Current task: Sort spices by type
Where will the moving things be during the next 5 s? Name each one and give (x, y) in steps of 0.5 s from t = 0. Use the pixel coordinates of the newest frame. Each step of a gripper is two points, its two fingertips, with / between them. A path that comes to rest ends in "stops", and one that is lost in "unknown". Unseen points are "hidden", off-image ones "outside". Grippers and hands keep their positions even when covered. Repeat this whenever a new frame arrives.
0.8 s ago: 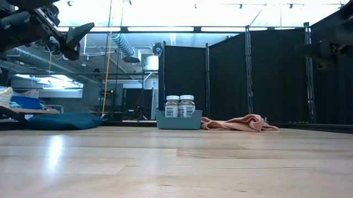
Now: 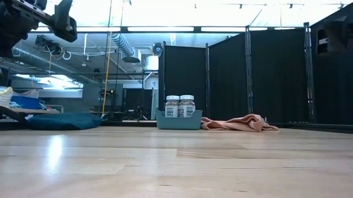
robot's left gripper: outside outside outside outside (95, 35)/(73, 19) (99, 40)/(86, 24) (99, 35)/(85, 17) (98, 28)/(83, 9) (99, 33)/(86, 16) (100, 45)/(88, 31) (100, 58)/(99, 40)
robot's right gripper: outside/(324, 30) outside outside outside/(334, 14) outside/(313, 34) (342, 27)/(303, 39) (337, 28)/(300, 40) stops

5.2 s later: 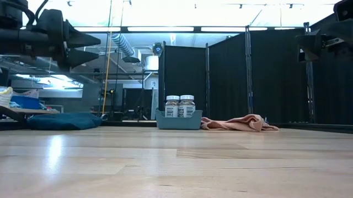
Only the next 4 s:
robot's left gripper: (99, 56)/(100, 42) (99, 54)/(100, 41) (99, 50)/(99, 39) (99, 68)/(98, 60) stops

